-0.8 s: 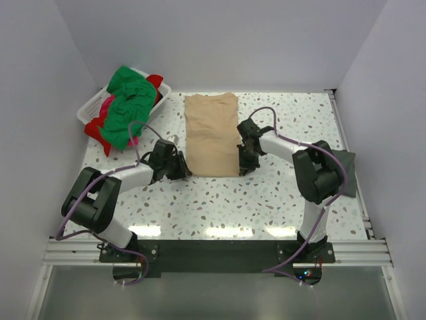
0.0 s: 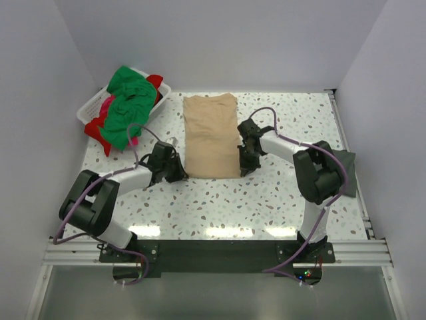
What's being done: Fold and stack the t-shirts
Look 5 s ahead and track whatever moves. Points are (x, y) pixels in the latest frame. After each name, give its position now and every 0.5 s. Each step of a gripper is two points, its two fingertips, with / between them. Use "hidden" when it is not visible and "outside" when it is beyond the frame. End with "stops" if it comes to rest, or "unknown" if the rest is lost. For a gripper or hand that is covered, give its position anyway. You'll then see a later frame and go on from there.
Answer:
tan t-shirt: (212, 136) (214, 146) (216, 156) (217, 158) (219, 154) (218, 152) stops
robot's left gripper: (187, 176)/(187, 176) (187, 179)/(187, 179) (182, 189)/(182, 189) (183, 175)/(183, 175) (187, 153)/(187, 153) (186, 137)/(186, 137) (183, 133)/(189, 132) (179, 138)/(190, 135) (182, 153)/(191, 151) (187, 154)/(190, 153) (189, 154)/(191, 153)
robot's right gripper: (243, 175)/(243, 175) (248, 180)/(248, 180) (249, 193)/(249, 193) (250, 167)/(250, 167) (251, 140)/(251, 140) (244, 126)/(244, 126) (236, 122)/(248, 124) (235, 130)/(254, 134) (237, 145)/(253, 150) (233, 142)/(246, 148) (229, 145)/(236, 148)

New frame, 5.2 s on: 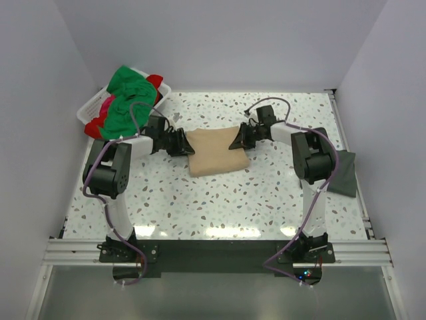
tan t-shirt: (217, 151) (230, 155) (255, 162) (281, 166) (308, 168) (315, 160) (318, 162) (322, 164) (331, 167) stops
robot's left gripper: (188, 154)/(194, 152) (186, 156)/(195, 153) (184, 160)/(194, 157) (185, 163)/(194, 161) (186, 165)/(195, 163) (187, 164)/(195, 162) (186, 164)/(195, 162) (187, 164)/(195, 162) (187, 159)/(195, 158) (181, 149)/(191, 149) (157, 148)/(171, 147)
robot's right gripper: (230, 149)/(231, 149) (242, 153)/(243, 153) (273, 156)/(273, 156) (296, 152)/(296, 152) (318, 150)/(318, 150) (322, 140)/(323, 140) (331, 143)/(331, 143) (339, 147)/(339, 147) (338, 151)/(363, 149) (308, 138)/(334, 142) (244, 160)/(265, 160)

